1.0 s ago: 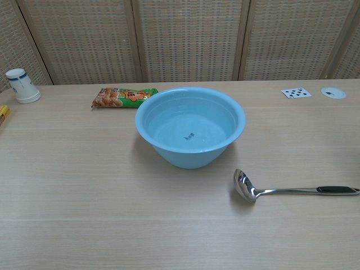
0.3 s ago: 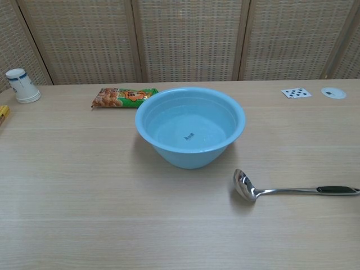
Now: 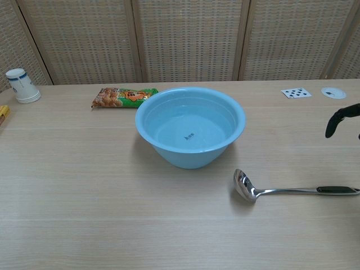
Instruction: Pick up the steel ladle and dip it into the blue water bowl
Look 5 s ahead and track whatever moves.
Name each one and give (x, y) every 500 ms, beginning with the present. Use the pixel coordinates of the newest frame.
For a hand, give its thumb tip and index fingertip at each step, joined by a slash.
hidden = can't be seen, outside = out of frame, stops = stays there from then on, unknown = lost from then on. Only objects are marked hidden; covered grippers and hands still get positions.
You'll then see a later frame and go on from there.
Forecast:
steel ladle with black grip: (291, 190) (291, 190) (291, 190) (291, 190) (291, 190) (292, 190) (293, 191) (289, 185) (282, 163) (269, 115) (241, 89)
five-fingered robot hand: (359, 163)/(327, 137) (334, 188)/(317, 167) (329, 191)/(317, 177) (327, 194)/(319, 181) (325, 196)/(318, 185) (324, 195)/(322, 188) (327, 193)/(325, 187) (329, 185)/(326, 178) (326, 158)/(322, 152) (316, 106)/(310, 100) (277, 76)/(274, 72)

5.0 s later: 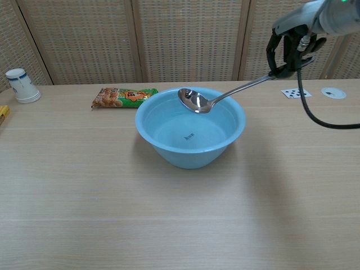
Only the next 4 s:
steel ladle with black grip: (241, 89) (228, 103) (224, 106) (225, 105) (224, 114) (222, 115) (219, 109) (222, 95) (226, 87)
five-fingered robot hand: (277, 76)/(274, 72) (256, 88)/(254, 83) (251, 87)/(248, 82) (252, 86)/(248, 81) (249, 96)/(245, 91) (249, 98)/(245, 94) (247, 94)/(243, 90) (251, 82)/(248, 77) (254, 74)/(251, 69)

